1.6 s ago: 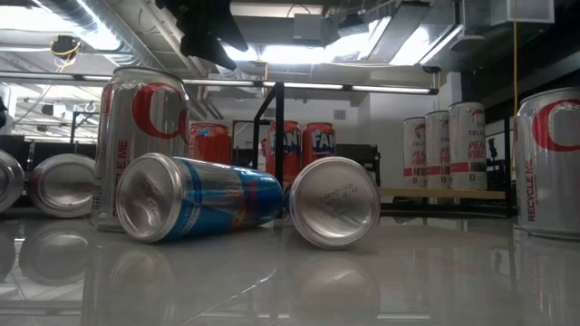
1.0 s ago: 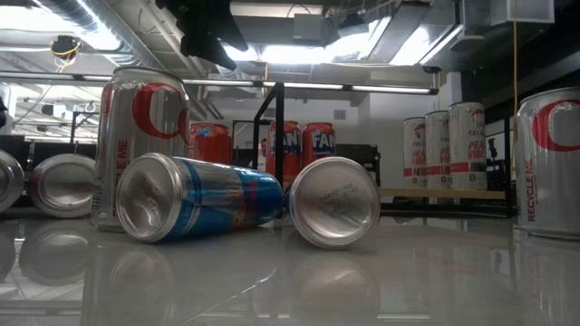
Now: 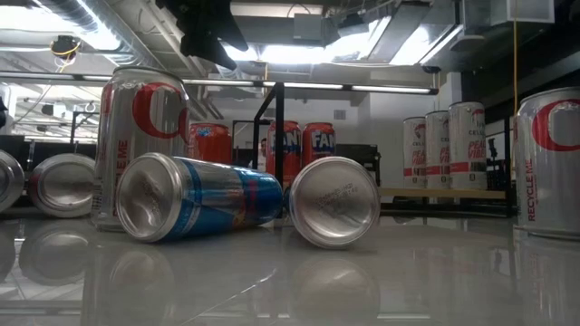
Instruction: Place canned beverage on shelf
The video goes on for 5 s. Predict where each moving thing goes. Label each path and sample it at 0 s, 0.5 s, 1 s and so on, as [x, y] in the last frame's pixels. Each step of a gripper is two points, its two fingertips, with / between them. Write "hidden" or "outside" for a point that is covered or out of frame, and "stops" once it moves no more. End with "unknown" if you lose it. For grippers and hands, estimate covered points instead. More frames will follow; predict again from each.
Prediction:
orange Fanta can: hidden hidden hidden hidden [555, 14] [514, 37] [445, 77] [377, 117] [360, 134] [355, 146] [350, 158]
robot's left gripper: [236, 68]/[246, 52] [236, 68]/[246, 52] [236, 68]/[246, 52] [236, 68]/[246, 52] [236, 68]/[246, 52] [254, 42]/[259, 18] [205, 2]/outside [181, 57]/[178, 39] [190, 68]/[186, 47] stops
robot's right gripper: outside outside outside outside outside outside [378, 61]/[391, 69] [357, 106]/[374, 111] [342, 129]/[358, 133] [339, 141]/[356, 144] [338, 141]/[356, 145]

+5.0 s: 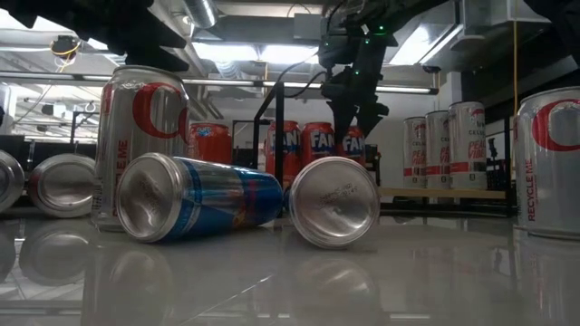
robot's left gripper: [190, 68]/[186, 47] [190, 68]/[186, 47] [190, 68]/[186, 47] [190, 67]/[186, 45] [204, 68]/[205, 42] [232, 56]/[241, 32] [234, 54]/[246, 33] [234, 65]/[250, 40] [225, 115]/[239, 102] [216, 136]/[229, 132] [216, 138]/[229, 133]
robot's right gripper: [338, 141]/[356, 145] [338, 141]/[356, 145] [338, 135]/[357, 140] [334, 95]/[352, 103] [338, 43]/[349, 57] [363, 4]/[363, 23] [393, 22]/[386, 43] [388, 25]/[380, 47] stops

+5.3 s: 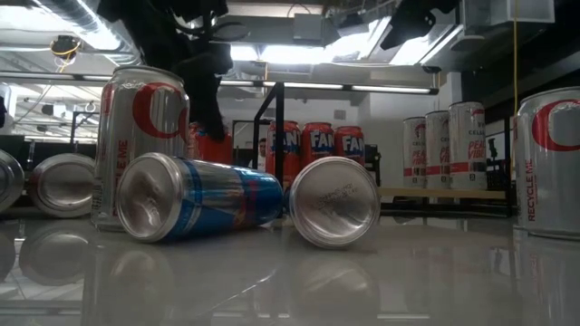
orange Fanta can: [209, 167] [210, 165] [211, 160] [208, 159] [212, 163] [212, 163] [212, 163] [212, 163] [212, 161] [212, 155] [211, 154]
robot's left gripper: [208, 146]/[222, 142] [211, 149]/[220, 146] [223, 145]/[207, 137] [227, 140]/[191, 136] [231, 142]/[199, 142] [231, 144]/[197, 140] [221, 149]/[219, 129] [220, 150]/[223, 130] [219, 145]/[221, 134] [231, 131]/[215, 116] [224, 135]/[190, 128]

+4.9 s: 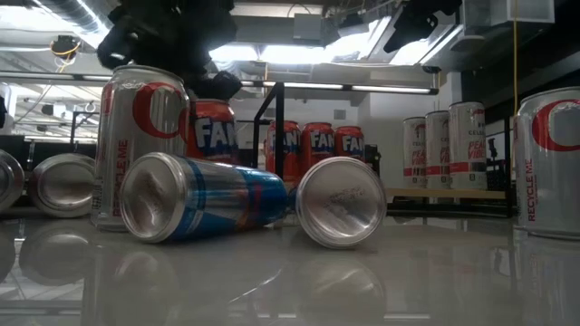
robot's left gripper: [230, 131]/[198, 123] [230, 134]/[195, 129] [234, 134]/[199, 131] [238, 130]/[203, 127] [239, 131]/[206, 129] [244, 127]/[210, 124] [253, 119]/[221, 123] [246, 121]/[240, 109] [232, 132]/[235, 117] [228, 134]/[235, 117] [223, 154]/[229, 143]

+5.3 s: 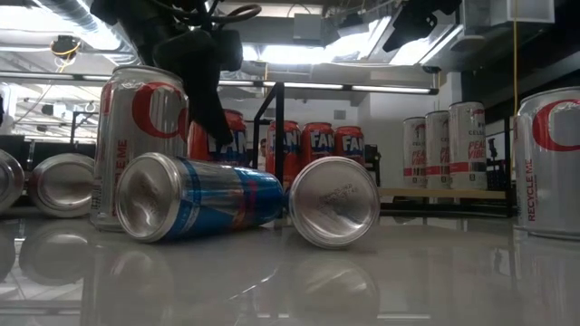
orange Fanta can: [217, 162] [224, 156] [227, 160] stops
blue and silver Red Bull can: [203, 197] [208, 198] [218, 198] stops
slim can with silver base: [333, 202] [342, 202] [357, 203] stops
robot's left gripper: [223, 154]/[228, 145] [239, 148]/[224, 138] [246, 146]/[226, 141] [249, 145]/[229, 140] [248, 146]/[232, 140] [247, 147]/[233, 138] [248, 144]/[232, 135] [245, 91]/[232, 72] [214, 64]/[197, 36] [209, 67]/[194, 41] [182, 55]/[166, 22]
robot's right gripper: [393, 29]/[384, 51] [393, 29]/[384, 51] [393, 29]/[384, 51] [387, 23]/[380, 46] [387, 23]/[380, 46] [387, 23]/[380, 46] [387, 23]/[380, 46] outside/[354, 20] outside/[295, 17] [259, 3]/[254, 34] [230, 32]/[228, 59]

